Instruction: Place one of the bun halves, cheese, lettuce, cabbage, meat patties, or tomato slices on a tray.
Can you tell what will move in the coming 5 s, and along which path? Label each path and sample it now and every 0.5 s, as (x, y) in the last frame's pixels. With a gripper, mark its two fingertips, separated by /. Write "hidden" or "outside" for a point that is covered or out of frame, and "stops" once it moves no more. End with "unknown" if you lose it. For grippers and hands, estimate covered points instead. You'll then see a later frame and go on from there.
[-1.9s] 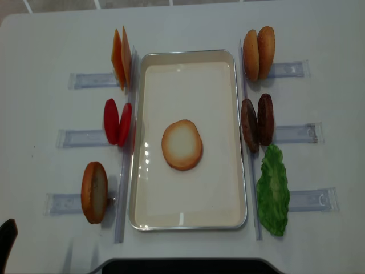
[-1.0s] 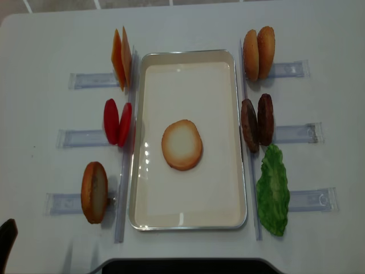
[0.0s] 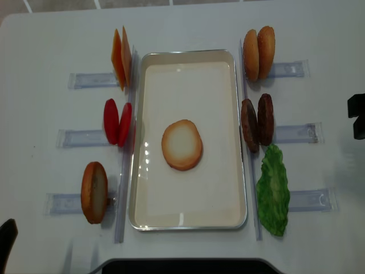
green lettuce leaf: (276, 183) (276, 183) (276, 183) (276, 180) (276, 176) (248, 164) (201, 147) (169, 141) (155, 144) (154, 145) (158, 142)
right gripper: outside (267, 160)/(286, 175) (253, 154)/(270, 170) (260, 152)/(273, 164) (266, 151)/(275, 158) (242, 139)/(249, 144) (196, 120)/(203, 126) (165, 115)/(171, 121) (150, 119)/(156, 126) (148, 122)/(155, 129) (152, 119)/(158, 125)

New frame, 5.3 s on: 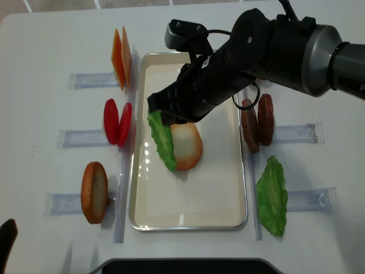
green lettuce leaf: (163, 139) (169, 141) (176, 142) (184, 146) stops
right gripper: (157, 115)/(163, 122) (166, 116)/(172, 121) (170, 115)/(180, 120) (174, 113)/(192, 119) (215, 79)/(233, 92) (330, 24)/(345, 52) outside outside outside outside outside

